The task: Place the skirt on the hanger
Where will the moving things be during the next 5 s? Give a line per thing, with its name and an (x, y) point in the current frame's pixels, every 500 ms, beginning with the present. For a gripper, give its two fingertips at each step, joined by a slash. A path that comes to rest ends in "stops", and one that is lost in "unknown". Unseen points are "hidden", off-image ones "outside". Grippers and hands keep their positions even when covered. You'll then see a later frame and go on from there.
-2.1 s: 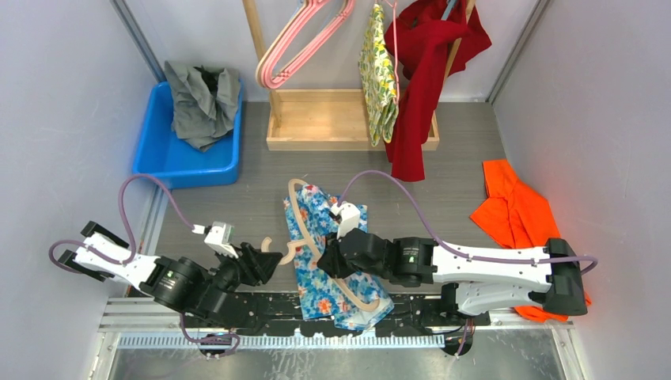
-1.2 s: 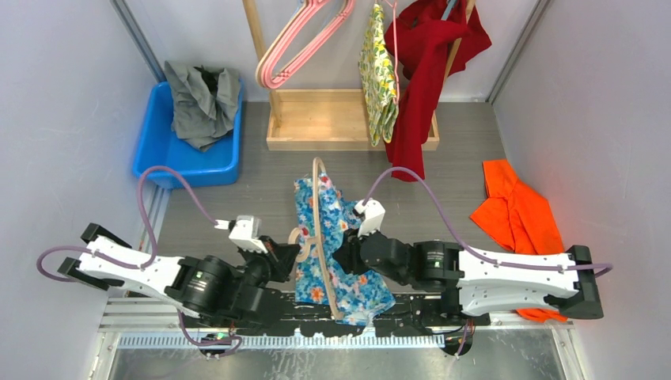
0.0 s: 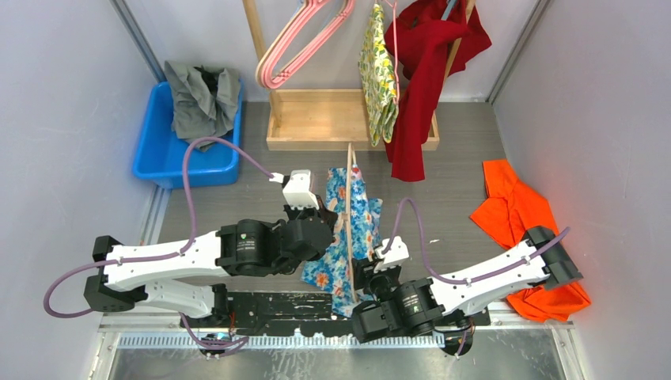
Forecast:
blue floral skirt: (345, 238) (345, 237) (342, 236) (345, 233) (361, 226) (345, 232) (344, 198) (357, 142) (352, 97) (360, 78) (355, 68)
beige hanger: (347, 223) (347, 222) (345, 218) (346, 209) (358, 190) (346, 191) (356, 160) (370, 99) (371, 54) (378, 42) (373, 37)
robot's left gripper: (333, 213)/(334, 213) (333, 213)/(334, 213) (329, 211)/(330, 211) (316, 200)/(324, 200) (292, 190)/(320, 191) (280, 163)/(321, 170) (274, 163)/(314, 174) (271, 199)/(307, 209) (284, 223)/(317, 234) (288, 228)/(321, 240) (290, 232)/(323, 244)
robot's right gripper: (354, 258)/(372, 253) (346, 257)/(364, 254) (349, 261)/(355, 260) (359, 254)/(362, 254) (380, 239)/(382, 238) (362, 244)/(365, 243) (364, 224)/(367, 223) (368, 131)/(371, 131) (371, 88)/(374, 88) (371, 65)/(374, 66) (368, 56)/(371, 56)

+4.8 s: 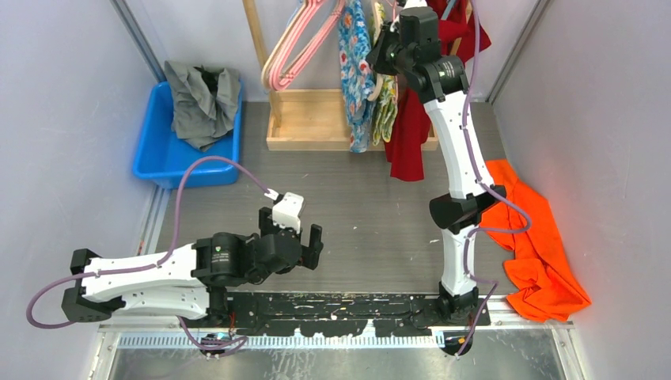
blue floral skirt: (356, 69) (353, 66) (351, 65) (349, 66) (349, 100) (350, 145) (350, 146) (350, 146) (355, 144) stops
beige hanger: (374, 38) (370, 37) (369, 37) (367, 39) (367, 78) (369, 128) (358, 138) (341, 147) stops
bunch of pink hangers: (301, 40) (307, 42) (309, 43) (312, 44) (316, 43) (320, 42) stops
robot's left gripper: (289, 231)/(322, 244) (292, 233)/(325, 245) (291, 233)/(324, 245) (291, 234)/(324, 245) (289, 234)/(322, 245) (288, 233)/(321, 244) (291, 235)/(324, 247) (287, 236)/(320, 247) (274, 239)/(306, 246) (263, 241)/(294, 247) (262, 242)/(293, 247)
robot's right gripper: (368, 57)/(371, 57) (364, 54)/(367, 55) (363, 54)/(365, 55) (354, 53)/(370, 56) (361, 52)/(384, 56) (368, 72)/(388, 74) (371, 143)/(388, 144) (353, 158)/(367, 154) (346, 180)/(358, 171) (353, 177)/(362, 169) (356, 168)/(359, 166)

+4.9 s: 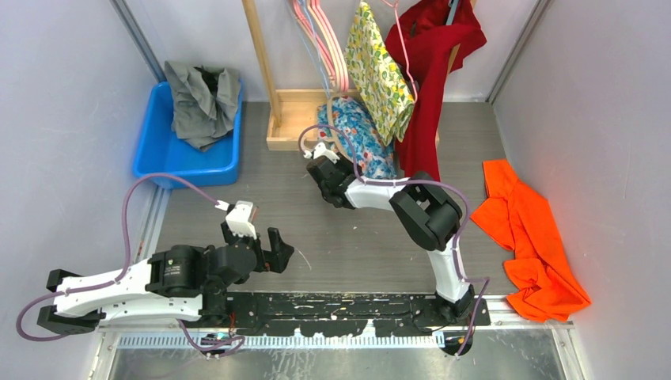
blue floral skirt: (356, 142) (356, 144) (356, 146) (356, 148) (355, 128) (355, 104) (356, 83) (356, 83) (360, 87) stops
beige hanger: (339, 144) (345, 140) (356, 126) (368, 113) (372, 83) (373, 55) (373, 38) stops
robot's left gripper: (262, 242)/(293, 247) (261, 242)/(292, 247) (258, 241)/(289, 247) (258, 242)/(290, 247) (260, 242)/(292, 248) (262, 244)/(295, 251) (265, 247)/(297, 254) (264, 247)/(296, 252) (267, 229)/(300, 234) (236, 204)/(268, 199) (241, 203)/(272, 199)
robot's right gripper: (356, 169)/(360, 166) (357, 160)/(360, 159) (373, 151)/(376, 150) (377, 136)/(380, 136) (387, 85)/(390, 85) (384, 65)/(387, 65) (376, 41)/(379, 41) (359, 61)/(392, 61) (421, 128)/(458, 134) (434, 182)/(466, 191) (397, 167)/(413, 169)

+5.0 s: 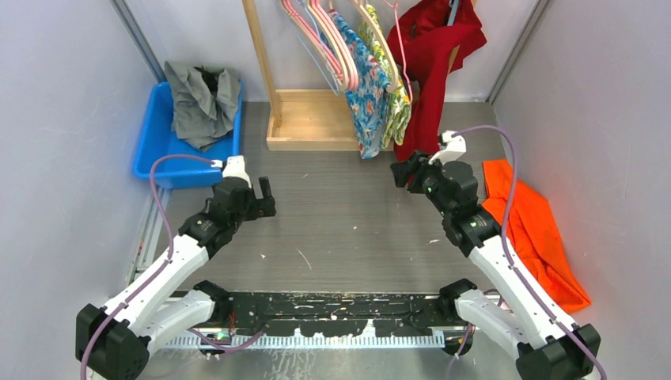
robot's right gripper: (392, 165)/(408, 166) (362, 148)/(377, 148) (355, 128)/(370, 128) (354, 121)/(367, 122) (352, 117)/(358, 118) (344, 123)/(345, 123) (343, 125)/(343, 125) (347, 135)/(347, 135) (345, 139)/(351, 139) (347, 140)/(376, 141) (390, 168)/(423, 169)

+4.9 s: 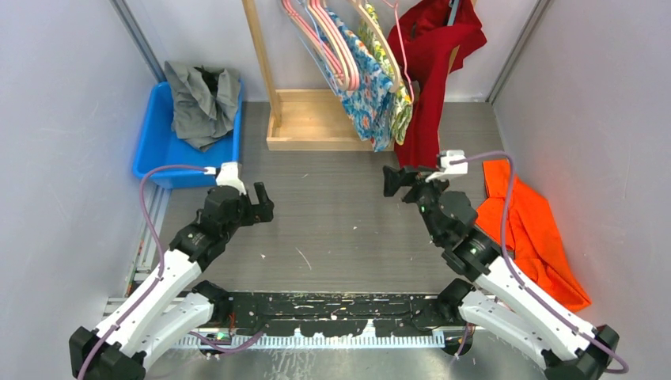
robot's left gripper: (241, 206)/(271, 203) (228, 210)/(260, 210) (220, 203)/(251, 202) (222, 187)/(252, 186) (216, 189)/(245, 186) stops
robot's right gripper: (386, 166)/(418, 165) (426, 198)/(459, 206) (447, 199)/(476, 212) (440, 184)/(468, 196) (433, 181)/(461, 190) stops

